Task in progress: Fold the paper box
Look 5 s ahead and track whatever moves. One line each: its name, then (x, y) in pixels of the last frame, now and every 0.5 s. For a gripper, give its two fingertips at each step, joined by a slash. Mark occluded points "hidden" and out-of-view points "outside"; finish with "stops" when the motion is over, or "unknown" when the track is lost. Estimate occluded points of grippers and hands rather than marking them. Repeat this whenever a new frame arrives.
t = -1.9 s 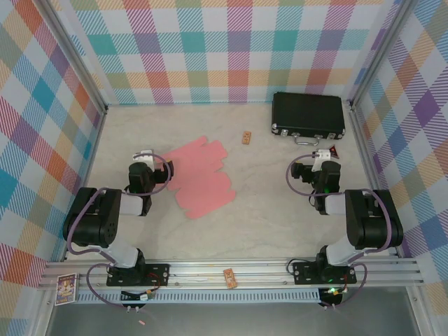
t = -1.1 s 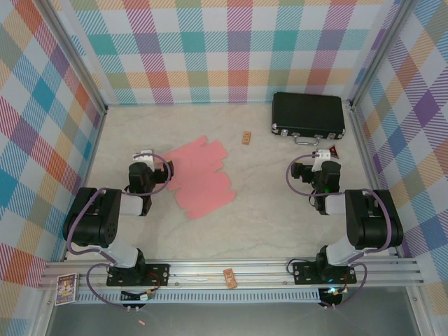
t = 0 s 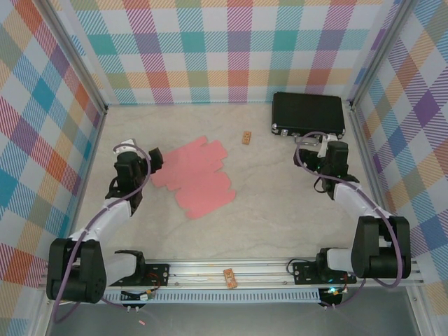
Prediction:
pink paper box: (197, 176) (197, 176) (197, 176) (197, 176) (197, 176) (200, 174) (203, 173) (205, 174) (208, 178) (209, 181) (211, 184)
robot's left gripper: (129, 159)/(153, 151) (155, 184)/(174, 177) (162, 193)/(178, 186) (168, 189)/(180, 182) (166, 187)/(179, 180) (172, 186)/(181, 182) (179, 180)/(187, 177) (180, 179)/(181, 179) (186, 182)/(186, 182) (180, 178)/(193, 176) (167, 160)/(183, 155)
robot's right gripper: (299, 153)/(322, 156) (259, 168)/(278, 168) (233, 161)/(246, 160) (221, 158)/(232, 157) (218, 159)/(227, 158) (217, 163)/(224, 163) (229, 172)/(233, 172) (234, 181)/(238, 181) (247, 172)/(252, 172) (240, 158)/(248, 158) (233, 148)/(244, 149)

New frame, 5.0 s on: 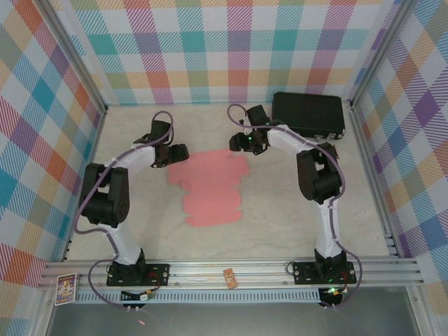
robot's left gripper: (167, 160)/(183, 155) (175, 158)/(189, 154) (182, 159)/(189, 157) (185, 155)/(193, 153) (194, 152)/(202, 151) (196, 155)/(204, 153) (187, 143)/(199, 142) (170, 175)/(185, 172) (179, 184)/(192, 179) (185, 183)/(195, 178) (190, 180)/(197, 177)
robot's right gripper: (233, 148)/(244, 149) (229, 148)/(239, 149) (229, 151)/(234, 151) (226, 147)/(231, 148) (219, 145)/(226, 147) (218, 150)/(225, 151) (229, 142)/(238, 143) (243, 175)/(253, 177) (238, 176)/(247, 179) (236, 178)/(244, 180) (232, 178)/(238, 180)

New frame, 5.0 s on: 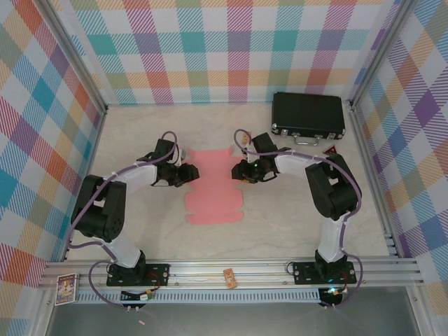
robot's left gripper: (190, 180)/(198, 177) (193, 181)/(201, 178) (192, 183)/(200, 180) (189, 183)/(193, 182) (190, 178)/(190, 178) (190, 174)/(190, 174) (196, 171)/(196, 171) stops
robot's right gripper: (232, 178)/(238, 180) (223, 177)/(230, 178) (222, 177)/(229, 179) (231, 169)/(239, 170) (231, 141)/(239, 142) (236, 142)/(246, 142) (243, 136)/(252, 136) (239, 141)/(249, 141) (236, 147)/(244, 147) (234, 150)/(238, 150) (234, 150)/(237, 150)

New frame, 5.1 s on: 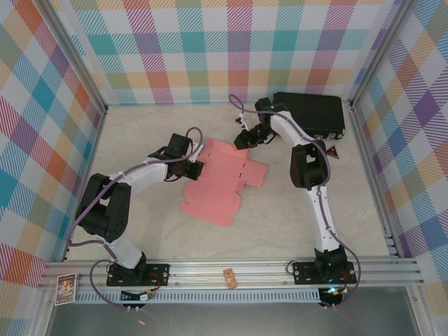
pink paper box: (219, 179) (217, 180) (219, 179) (217, 177) (216, 177) (215, 178) (215, 178) (217, 180) (214, 177) (212, 171) (211, 171)
robot's left gripper: (199, 170)/(199, 170) (196, 169)/(204, 171) (176, 156)/(191, 156) (151, 166)/(163, 159) (158, 158)/(168, 152) (172, 156)/(180, 151) (179, 162)/(185, 157) (186, 162)/(192, 159) (181, 168)/(188, 164) (176, 163)/(183, 161) (173, 168)/(180, 165)
robot's right gripper: (234, 150)/(236, 150) (234, 151)/(235, 150) (232, 152)/(232, 152) (228, 151)/(228, 151) (225, 151)/(226, 151) (222, 150)/(222, 150) (221, 150)/(221, 150) (220, 151)/(220, 150) (217, 152)/(217, 151) (215, 148)/(215, 148) (212, 150)/(212, 150)

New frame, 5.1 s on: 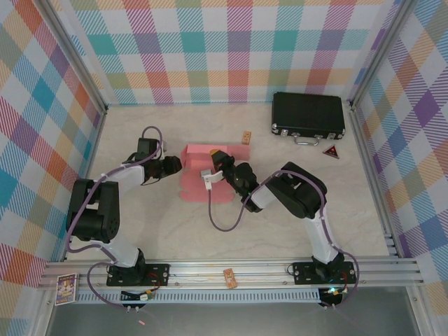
robot's left gripper: (171, 168)/(179, 165) (166, 164)/(176, 162) (164, 158)/(176, 161) (179, 164)/(188, 169) (184, 162)/(192, 166) (184, 163)/(190, 166) (184, 161)/(189, 164) (189, 157)/(192, 159) (189, 157)/(190, 158) stops
robot's right gripper: (212, 152)/(212, 151) (213, 155)/(213, 155) (214, 155)/(214, 155) (214, 156)/(214, 155) (213, 155)/(213, 154) (213, 155)/(212, 154) (212, 155)/(212, 154) (212, 155)/(212, 154) (211, 157)/(211, 154) (214, 162)/(217, 145) (243, 143)/(256, 131)

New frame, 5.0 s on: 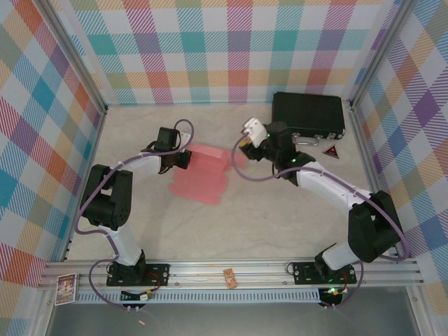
pink paper box: (203, 171) (203, 173) (201, 174) (199, 175) (196, 175) (194, 176) (194, 175) (194, 175) (195, 174) (200, 170) (201, 170)
robot's right gripper: (242, 143)/(255, 132) (254, 153)/(264, 147) (239, 166)/(247, 158) (231, 171)/(238, 164) (223, 174)/(230, 168) (220, 174)/(225, 171) (220, 172)/(225, 169) (218, 167)/(223, 164) (216, 162)/(222, 159) (217, 153)/(224, 152) (236, 163)/(244, 163)

